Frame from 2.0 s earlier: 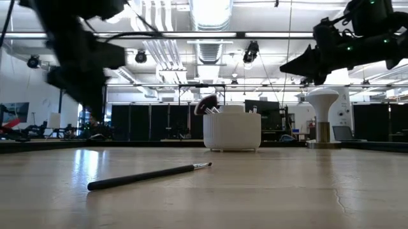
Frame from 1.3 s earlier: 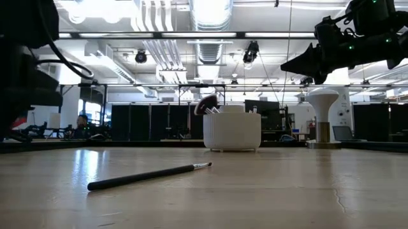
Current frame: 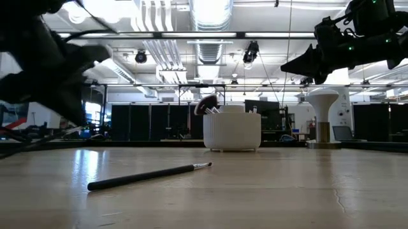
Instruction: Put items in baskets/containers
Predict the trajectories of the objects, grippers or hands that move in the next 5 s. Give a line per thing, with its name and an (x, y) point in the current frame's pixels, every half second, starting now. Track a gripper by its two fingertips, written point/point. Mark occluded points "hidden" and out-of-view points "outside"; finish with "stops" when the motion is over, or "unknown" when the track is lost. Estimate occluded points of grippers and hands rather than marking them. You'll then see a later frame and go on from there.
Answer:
thin black makeup brush: (40, 142) (160, 90) (191, 74) (208, 80) (220, 107) (220, 118) (220, 123) stops
robot's left gripper: (82, 122)/(82, 122) (168, 75)/(168, 75) (196, 45)/(196, 45) (213, 61)/(213, 61) (223, 87)/(223, 87) (220, 100)/(220, 100) (216, 95)/(219, 94) (209, 77)/(212, 75) (200, 73)/(203, 71) (160, 84)/(166, 80) (178, 124)/(185, 121)

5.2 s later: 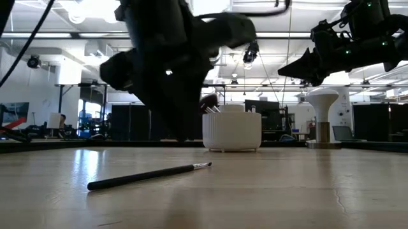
black makeup brush with silver ferrule: (149, 176) (149, 176) (139, 172) (147, 144) (134, 152) (122, 160) (110, 159) (99, 159) (104, 149) (176, 93) (204, 73)
robot's left gripper: (181, 131)/(189, 130) (187, 156)/(201, 157) (189, 160)/(190, 160) (182, 114)/(182, 114) (177, 94)/(177, 94) (165, 121)/(172, 119) (145, 140)/(153, 139) (135, 153)/(142, 153) (137, 148)/(137, 148) (189, 73)/(189, 73) (216, 33)/(216, 33)
robot's right gripper: (278, 73)/(278, 73) (278, 71)/(278, 71) (281, 73)/(281, 73) (286, 83)/(286, 83) (287, 81)/(287, 81) (288, 81)/(288, 81) (289, 82)/(289, 82) (289, 82)/(289, 82) (289, 82)/(289, 82) (289, 73)/(289, 73) (269, 50)/(267, 55)

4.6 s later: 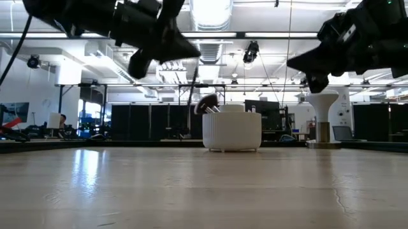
black makeup brush with silver ferrule: (194, 80) (207, 72) (220, 64) (230, 76) (241, 88) (249, 102) (249, 117) (249, 123) (249, 126) stops
robot's left gripper: (198, 56)/(198, 56) (220, 30)/(220, 30) (224, 23)/(224, 23) (219, 24)/(220, 24) (191, 48)/(192, 47) (162, 64)/(162, 64) (146, 68)/(146, 68) (135, 72)/(135, 72) (128, 81)/(128, 81) (122, 79)/(122, 79) (111, 73)/(111, 73)
robot's right gripper: (288, 66)/(288, 66) (259, 47)/(256, 54) (222, 36)/(220, 49) (217, 41)/(217, 41) (238, 59)/(238, 60) (244, 89)/(244, 89) (242, 96)/(243, 98) (247, 89)/(249, 92) (270, 72)/(270, 72) (305, 59)/(305, 59) (312, 58)/(312, 58)

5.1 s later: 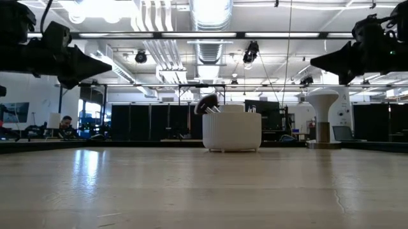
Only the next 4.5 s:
robot's left gripper: (111, 73)/(111, 73) (111, 79)/(111, 79) stops
robot's right gripper: (311, 60)/(311, 60) (311, 71)/(311, 71) (309, 80)/(309, 80) stops

